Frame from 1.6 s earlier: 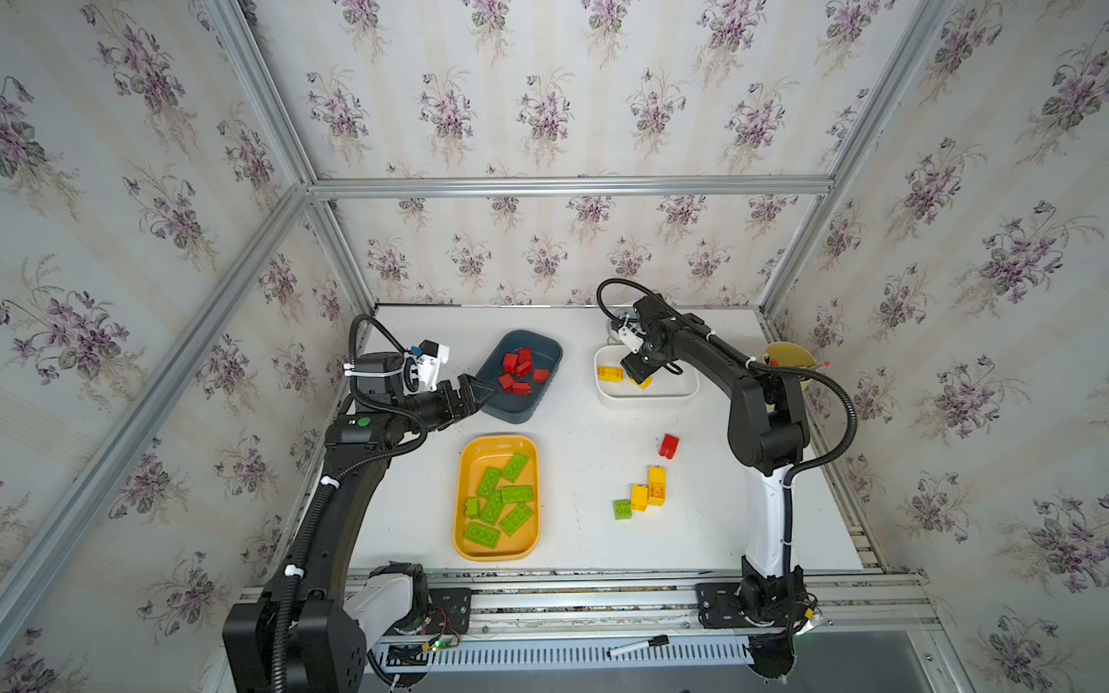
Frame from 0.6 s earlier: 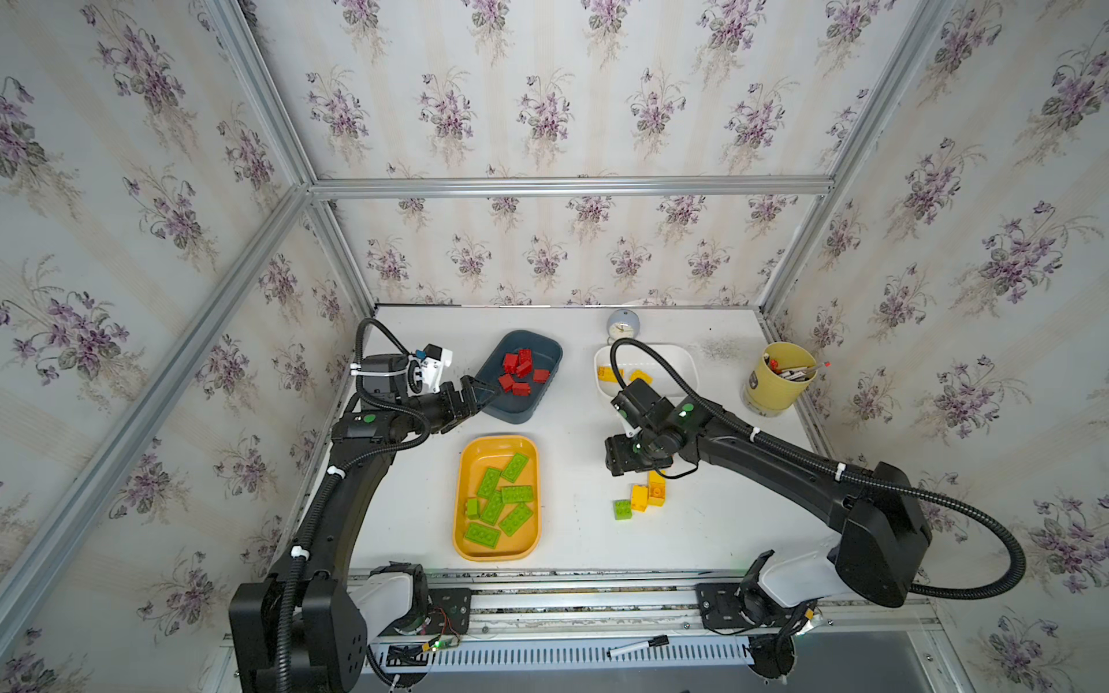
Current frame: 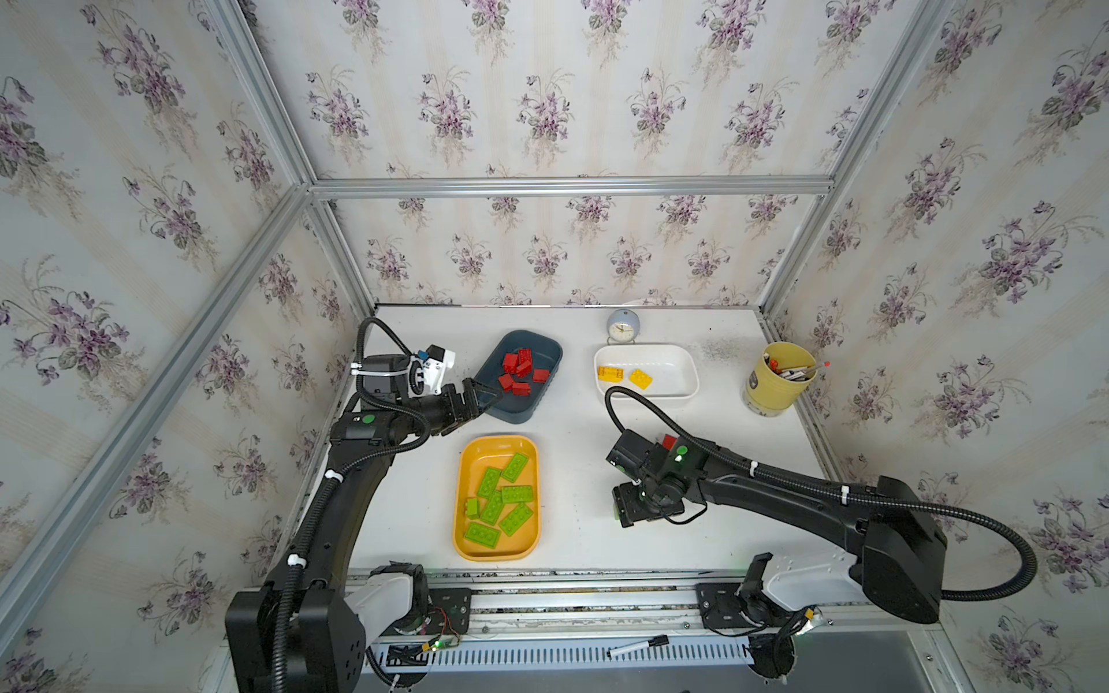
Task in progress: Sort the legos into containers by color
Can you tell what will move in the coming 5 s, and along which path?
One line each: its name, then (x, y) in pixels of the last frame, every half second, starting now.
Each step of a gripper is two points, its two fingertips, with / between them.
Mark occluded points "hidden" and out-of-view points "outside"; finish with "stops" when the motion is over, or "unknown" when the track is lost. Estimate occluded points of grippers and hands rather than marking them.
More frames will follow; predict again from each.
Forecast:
small green lego brick: (622, 509) hidden hidden hidden hidden (478, 475) stops
robot's left gripper: (478, 409)/(502, 395) (482, 414)/(506, 400) (482, 413)/(507, 400) (481, 413)/(507, 400) (480, 413)/(507, 400) (480, 414)/(507, 400) (496, 424)/(522, 413) (506, 439)/(531, 435) stops
robot's right gripper: (619, 515)/(652, 509) (613, 525)/(639, 519) (606, 508)/(621, 505) (570, 484)/(584, 480) (497, 480)/(511, 472) (527, 472)/(555, 458) (612, 489)/(645, 495) (617, 494)/(649, 504) (622, 490)/(643, 495) (593, 446)/(608, 447) (616, 389)/(630, 392)

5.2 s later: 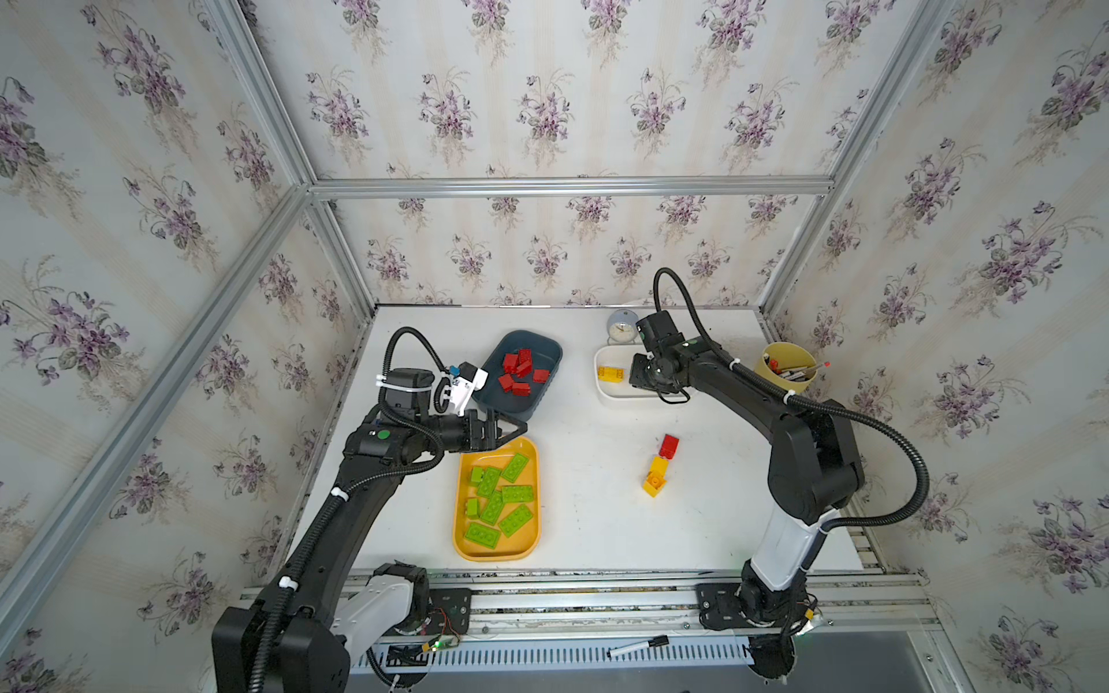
yellow lego brick: (653, 483) (653, 483) (653, 483) (653, 483) (653, 484) (650, 480) (627, 444) hidden hidden (653, 371) (653, 371)
robot's right gripper: (637, 378)/(650, 381) (647, 370)/(667, 374) (647, 396)/(676, 404) (651, 464)/(683, 483) (641, 477)/(667, 495) (650, 483)/(664, 492) (616, 438)/(629, 445) (638, 378)/(650, 385) (646, 363)/(658, 369) (645, 352)/(669, 363) (645, 426)/(674, 440)

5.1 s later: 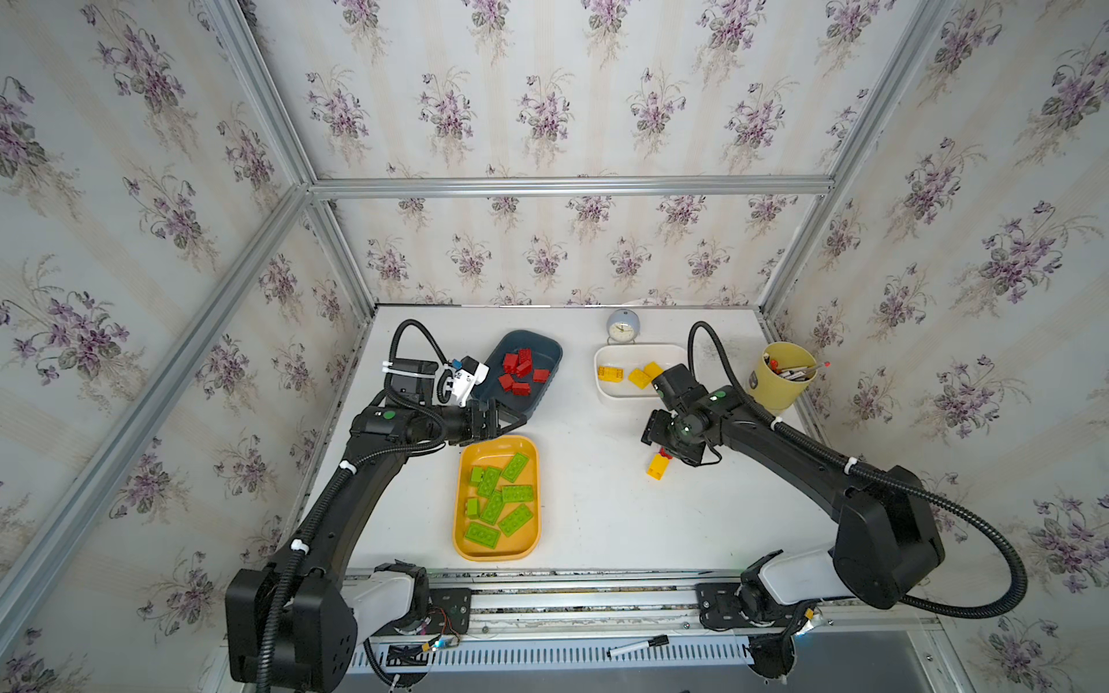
yellow lego brick: (659, 466) (657, 468) (657, 468) hidden hidden (671, 371) (671, 371) hidden hidden hidden (671, 371)
robot's left gripper: (500, 427)/(525, 420) (501, 426)/(525, 419) (501, 424)/(525, 417) (501, 418)/(525, 411) (501, 418)/(525, 411) (501, 419)/(525, 412) (502, 421)/(525, 413) (503, 420)/(526, 413) (503, 420)/(526, 413) (491, 414)/(515, 406) (460, 415)/(493, 405)
robot's right gripper: (647, 439)/(677, 454) (647, 465)/(672, 476) (651, 455)/(665, 460) (659, 374)/(672, 378) (663, 359)/(676, 362) (657, 358)/(683, 364) (660, 422)/(688, 433) (656, 437)/(681, 448) (663, 434)/(673, 438) (595, 386)/(609, 389) (529, 367)/(542, 368)

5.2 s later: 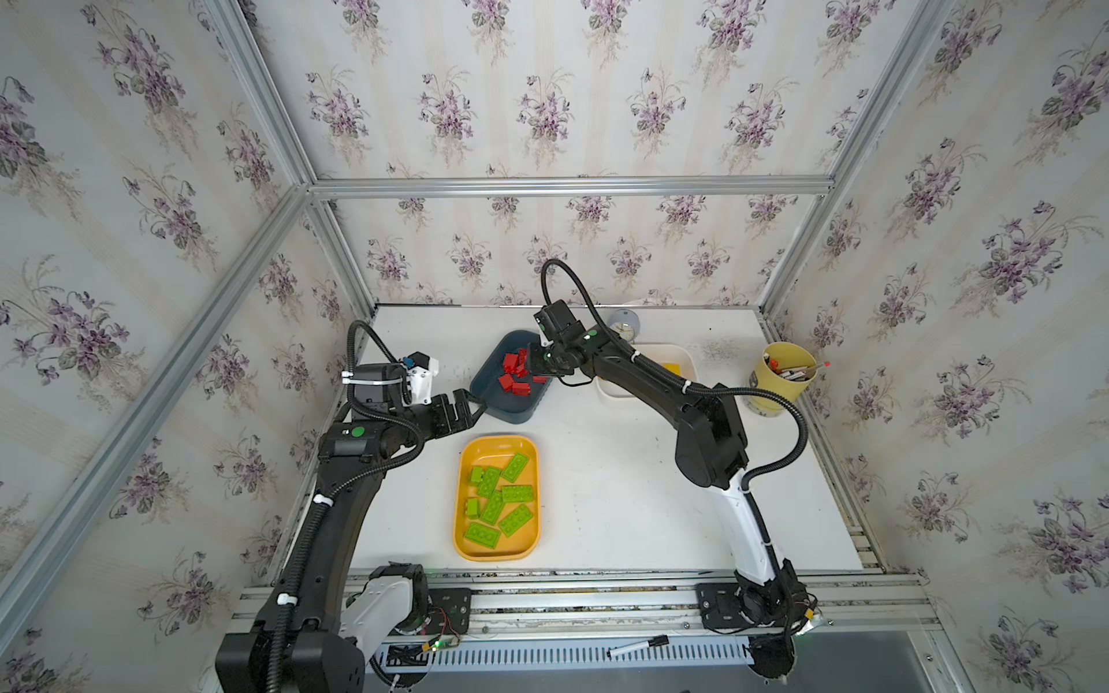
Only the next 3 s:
robot's left gripper: (451, 416)/(486, 404) (445, 412)/(480, 399) (428, 410)/(465, 396) (401, 416)/(444, 404) (403, 414)/(444, 405) (417, 409)/(460, 407) (413, 401)/(456, 398)
robot's right gripper: (526, 364)/(539, 364) (517, 356)/(542, 355) (561, 358)/(591, 356) (646, 389)/(684, 391) (678, 419)/(718, 417) (682, 409)/(722, 406) (685, 399)/(726, 397)

